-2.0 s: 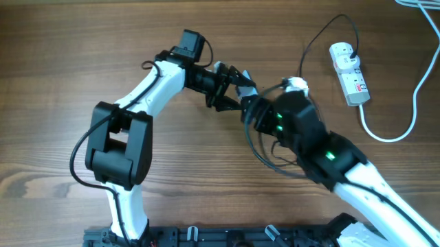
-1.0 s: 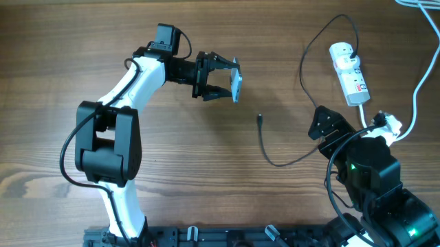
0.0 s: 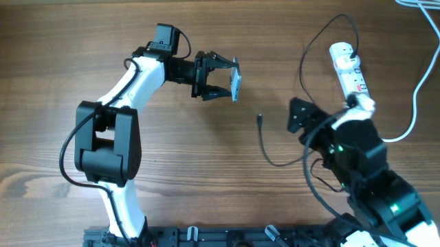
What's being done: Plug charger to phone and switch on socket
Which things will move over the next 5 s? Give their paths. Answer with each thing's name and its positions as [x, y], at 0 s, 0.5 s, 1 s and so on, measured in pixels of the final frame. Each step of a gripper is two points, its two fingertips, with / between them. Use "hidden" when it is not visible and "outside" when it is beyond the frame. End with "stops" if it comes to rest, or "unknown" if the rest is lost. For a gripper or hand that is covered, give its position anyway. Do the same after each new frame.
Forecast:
robot's left gripper: [234, 91]/[237, 69] [234, 91]/[237, 69] [234, 91]/[237, 69] [234, 91]/[237, 69] [234, 91]/[237, 69] [234, 91]/[237, 69] [233, 90]/[236, 68] [228, 88]/[230, 64] [221, 86]/[224, 62] [222, 85]/[224, 62] [226, 87]/[229, 64]
robot's right gripper: [291, 100]/[317, 115] [255, 77]/[290, 81] [226, 89]/[261, 89] [226, 84]/[250, 85] [234, 80]/[250, 82] [234, 80]/[245, 81] [240, 80]/[241, 80] [241, 73]/[242, 73] [229, 80]/[230, 79] [228, 84]/[229, 82] [232, 79]/[232, 78]

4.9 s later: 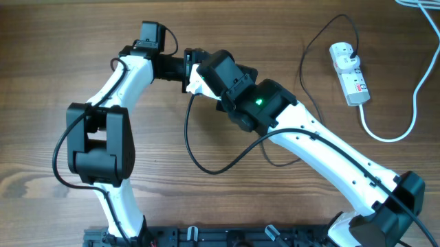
blue-screen smartphone: hidden hidden hidden hidden hidden hidden hidden [221, 69] [226, 68] [235, 69] [218, 63]
robot's left gripper: [224, 86]/[226, 63] [227, 86]/[230, 65] [228, 84]/[230, 65] [228, 81]/[230, 68] [228, 80]/[229, 69] [229, 76]/[229, 74] [229, 75]/[229, 74] [223, 70]/[223, 69] [220, 66]/[220, 65] [242, 75]/[242, 75] [218, 66]/[218, 66]
robot's right gripper: [232, 79]/[232, 78] [235, 81]/[235, 80] [234, 79]/[234, 78] [228, 81]/[229, 80] [227, 80]/[228, 79] [227, 78]/[227, 77] [223, 87]/[228, 65] [224, 72]/[244, 40] [310, 59]/[355, 56] [298, 89]/[332, 95] [291, 95]/[324, 105]

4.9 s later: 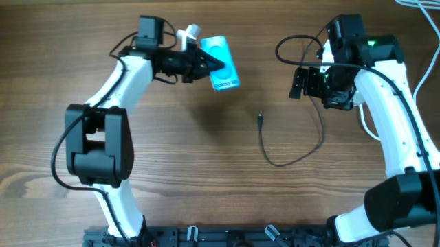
blue-screen smartphone: [220, 63] [211, 63] [182, 60] [183, 61] [183, 61] [183, 62] [183, 63] [183, 63] [183, 63] [184, 63] [192, 62]
robot's left gripper: [222, 66]/[222, 66] [213, 66]/[213, 66] [186, 62]/[186, 62] [186, 64]/[187, 64] [187, 64]/[187, 64] [187, 66]/[187, 65] [187, 66]/[187, 66] [187, 66]/[187, 66] [187, 66]/[187, 66] [187, 66]/[187, 66] [197, 66]/[197, 65]
robot's right gripper: [292, 96]/[325, 105] [281, 104]/[295, 107] [276, 116]/[288, 119] [258, 126]/[268, 127] [257, 129]/[266, 130] [260, 128]/[269, 130] [259, 127]/[268, 128] [259, 128]/[267, 129] [260, 127]/[264, 127] [262, 127]/[262, 127] [259, 119]/[259, 119]

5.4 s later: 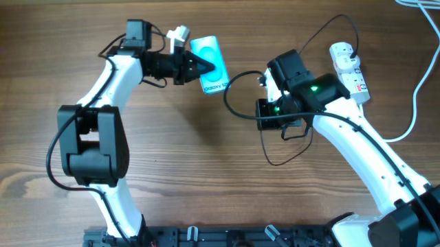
blue-screen smartphone: [210, 64] [220, 68] [226, 71] [229, 73] stops
black charger cable: [306, 96] [294, 96] [294, 95] [294, 93] stops
robot's left gripper: [215, 69]/[215, 69] [224, 73]/[224, 73] [233, 78]/[233, 77] stops
robot's right gripper: [258, 123]/[259, 123] [237, 134]/[237, 133] [236, 130]/[237, 130] [239, 124]/[239, 123] [238, 122]/[238, 121] [238, 120]/[238, 120] stops

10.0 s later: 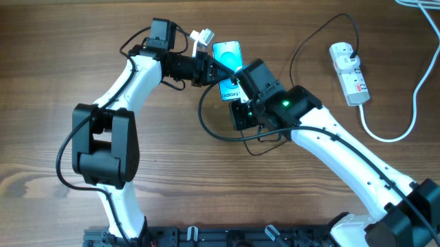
blue-screen smartphone: [229, 71] [229, 71] [237, 78] [230, 89] [236, 99] [235, 104] [235, 105] [237, 106] [239, 105] [242, 104] [243, 104]
black charger cable: [294, 90] [294, 91] [296, 93] [296, 97] [298, 100] [298, 102] [299, 102] stops
robot's left gripper: [234, 76]/[234, 76] [234, 77]/[234, 77] [240, 83]/[240, 82] [233, 94]/[233, 93] [239, 104]/[239, 103] [238, 109]/[238, 108] [238, 111]/[238, 111] [237, 110]/[238, 110] [233, 109]/[238, 107] [230, 106]/[249, 99] [222, 110]/[244, 103]
robot's right gripper: [237, 112]/[237, 111] [236, 110]/[239, 109] [236, 101]/[252, 98] [243, 94]/[279, 93] [256, 92]/[292, 97] [255, 93]/[292, 98] [255, 93]/[292, 99] [255, 93]/[292, 99] [255, 93]/[292, 99] [256, 95]/[292, 100] [260, 95]/[297, 101]

